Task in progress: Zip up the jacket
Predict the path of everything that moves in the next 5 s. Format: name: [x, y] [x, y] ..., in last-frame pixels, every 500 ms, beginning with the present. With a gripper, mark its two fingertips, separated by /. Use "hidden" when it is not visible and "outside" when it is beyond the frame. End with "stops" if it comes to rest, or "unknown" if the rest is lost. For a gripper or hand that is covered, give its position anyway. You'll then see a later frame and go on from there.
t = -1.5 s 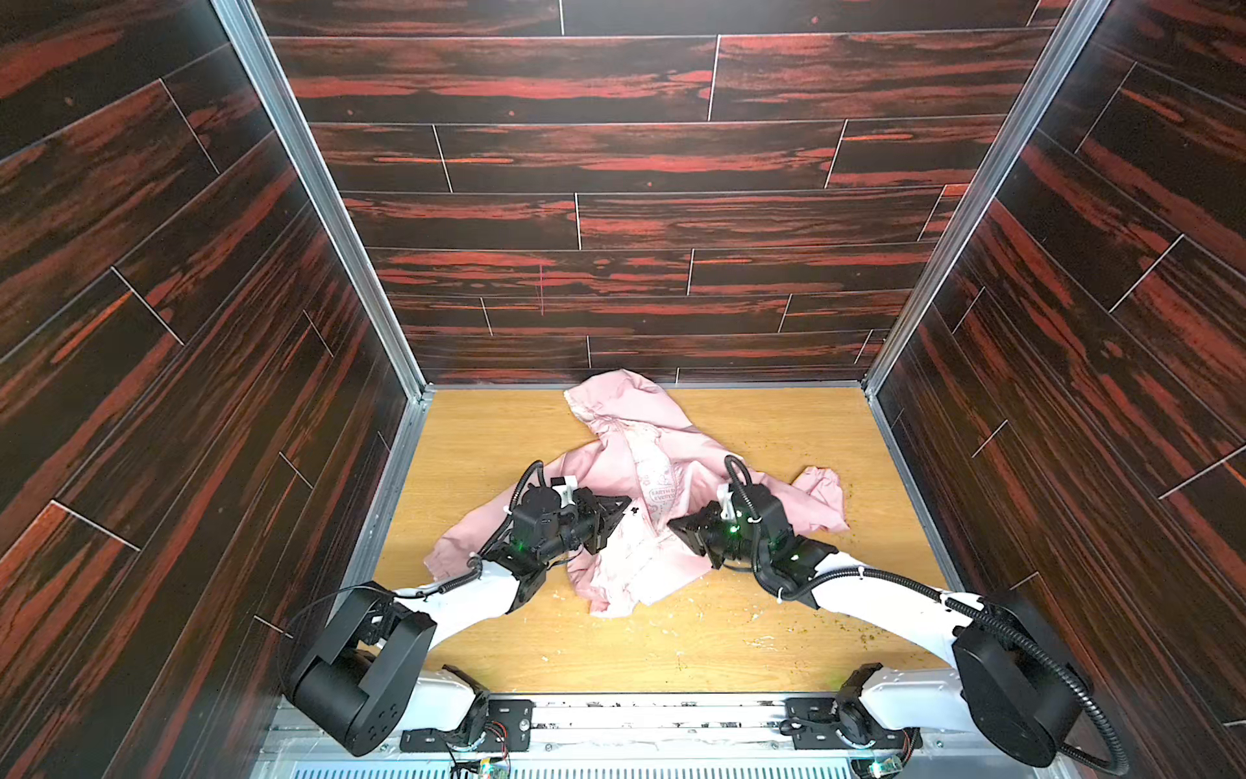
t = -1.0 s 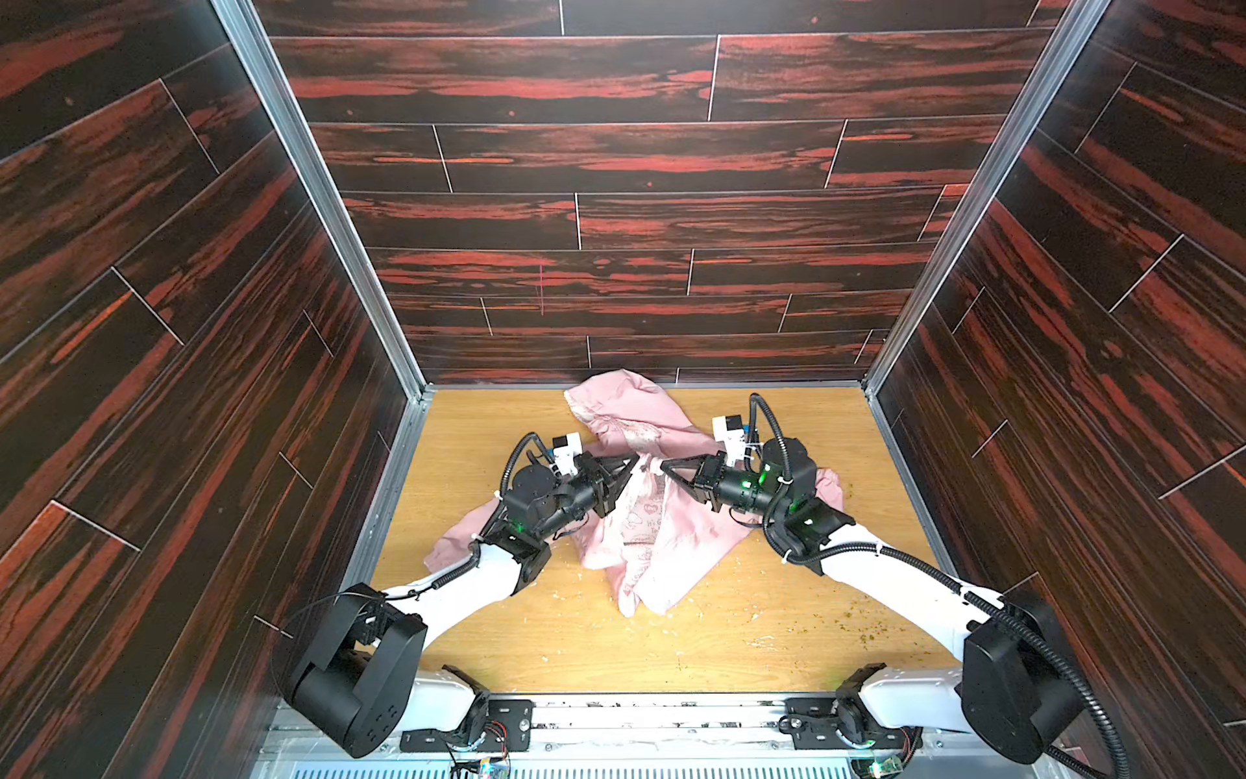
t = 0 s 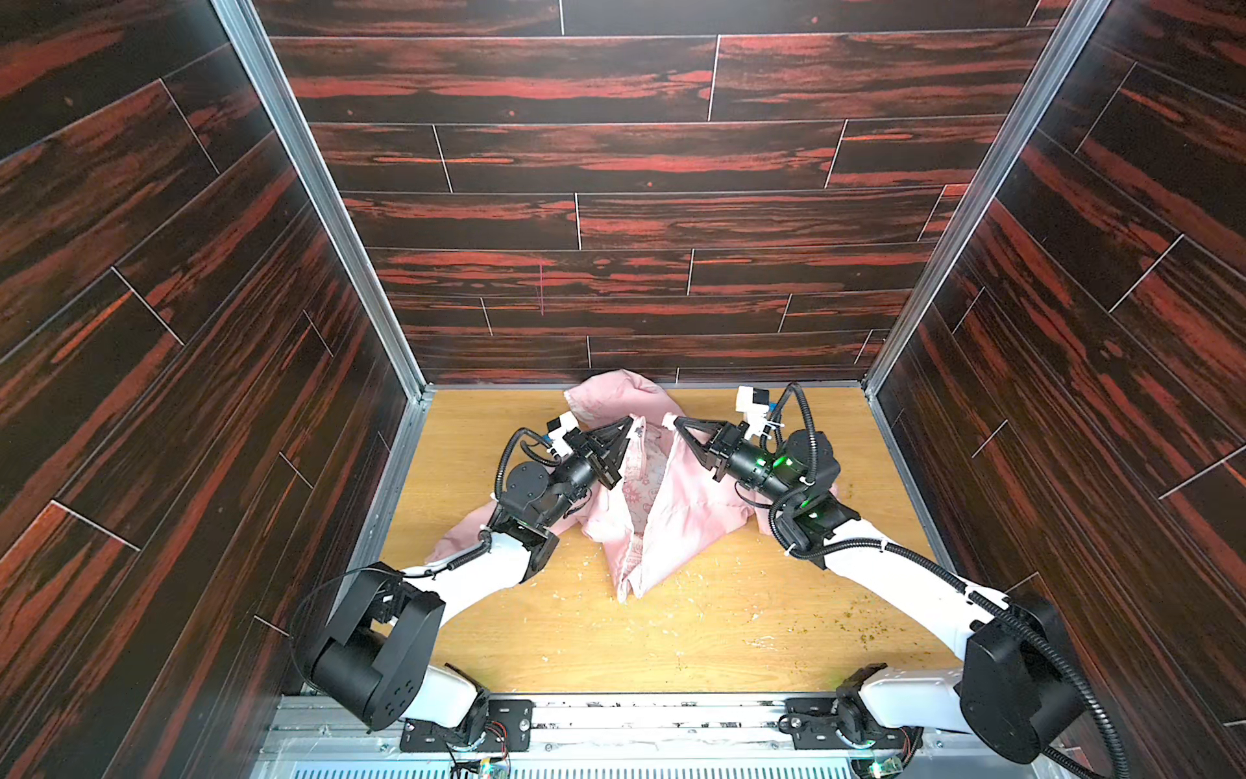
robot's right gripper: [682, 420]/[682, 420] [681, 404]/[680, 404] [666, 401]/[666, 401] [660, 407]/[660, 407] [656, 407]/[656, 407] [657, 407]/[657, 407] [654, 405]/[654, 405] [651, 408]/[651, 408] [643, 409]/[643, 409] [638, 415]/[638, 416] [648, 430]/[648, 430]

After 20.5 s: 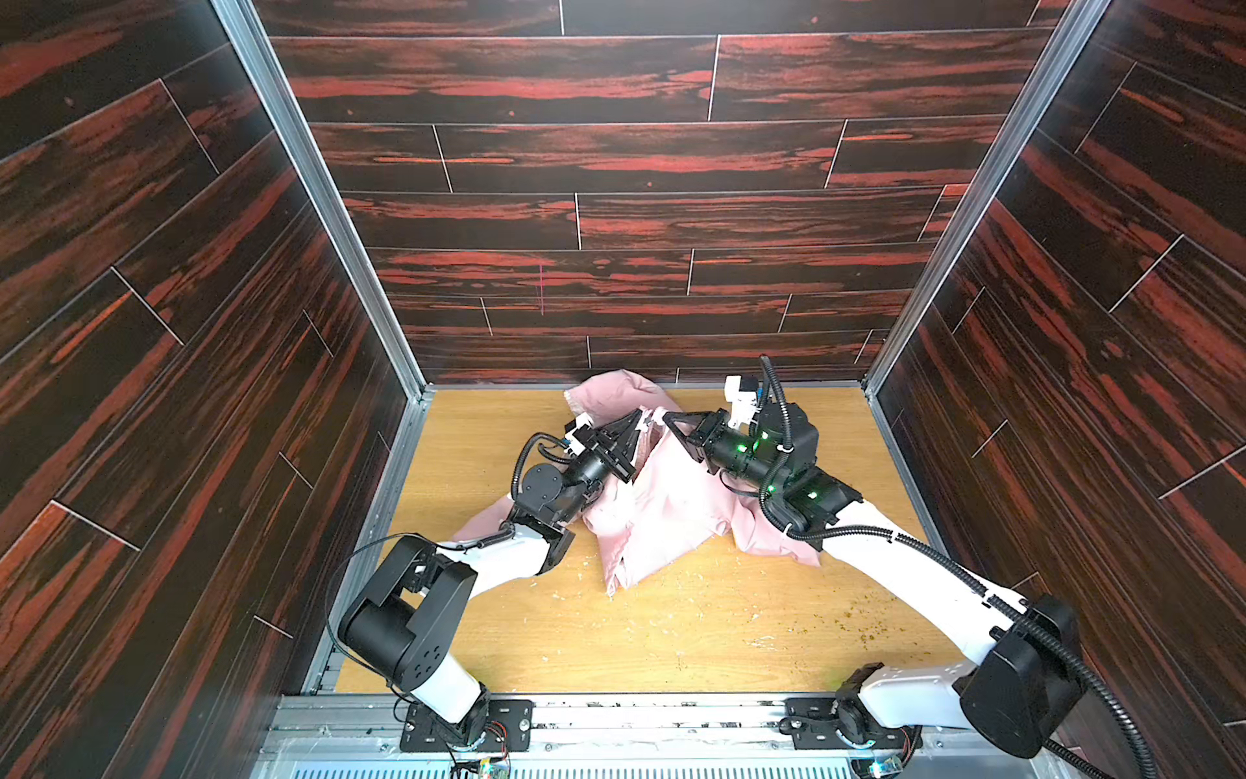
robot's left gripper: [644, 414]/[643, 413] [644, 414]/[642, 413] [644, 414]/[642, 413] [643, 414]/[642, 412] [643, 414]/[642, 412] [643, 413]/[642, 412] [653, 421]/[652, 420] [659, 435]/[654, 427] [659, 434]/[658, 433] stops
robot's right gripper: [671, 415]/[671, 415] [671, 415]/[671, 415] [671, 416]/[671, 416] [666, 419]/[666, 419] [666, 420]/[666, 420] [662, 426]/[662, 426] [669, 435]/[669, 435] [677, 442]/[677, 442] [677, 449]/[677, 449] stops

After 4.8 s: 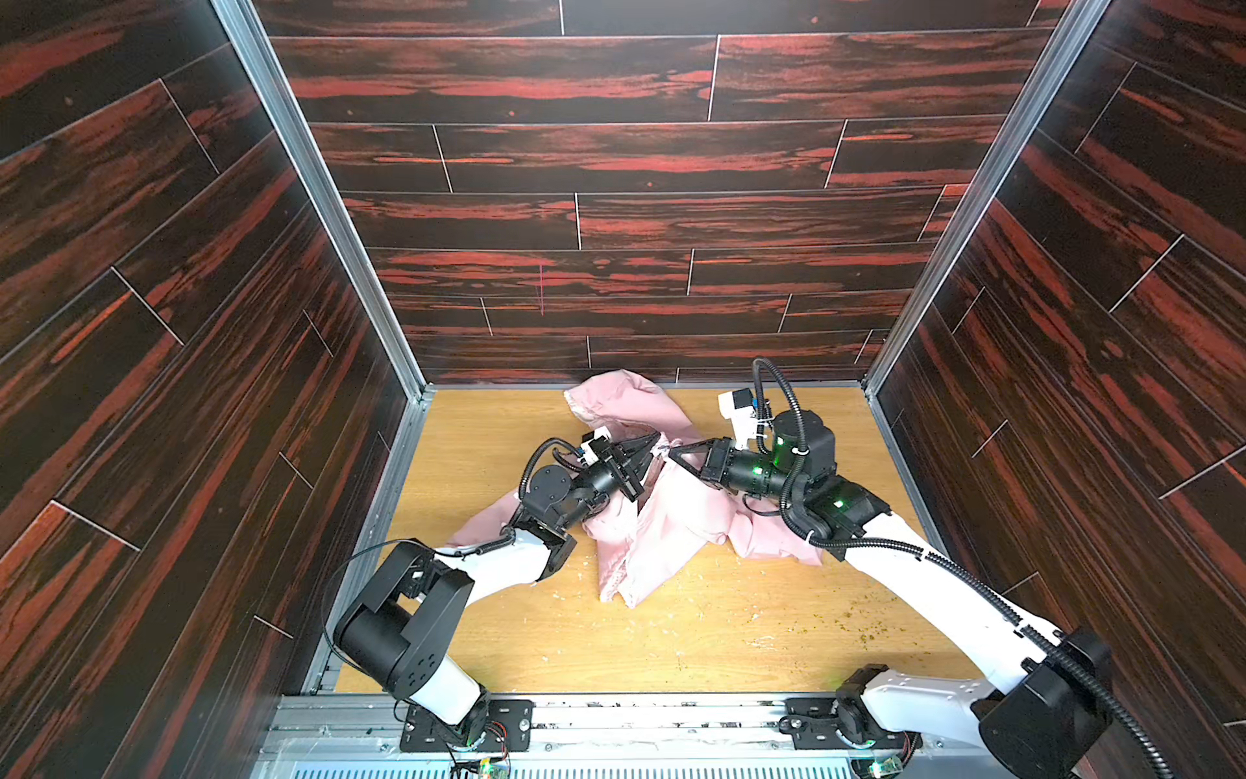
robot's left gripper: [662, 437]/[661, 436] [666, 440]/[665, 439] [668, 437]/[668, 436] [670, 436]/[670, 435] [673, 445]/[665, 429] [675, 473]/[667, 446] [673, 471]/[668, 455] [673, 460]/[673, 458] [673, 456]/[673, 455] [677, 437]/[676, 437] [679, 435]/[678, 434]
robot's right gripper: [674, 452]/[674, 452] [672, 448]/[672, 448] [671, 465]/[671, 465] [671, 463]/[671, 463] [677, 467]/[677, 468] [687, 465]/[687, 465] [686, 470]/[686, 470] [686, 472]/[686, 472] [686, 471]/[686, 471] [678, 467]/[685, 479] [704, 459]/[717, 478]

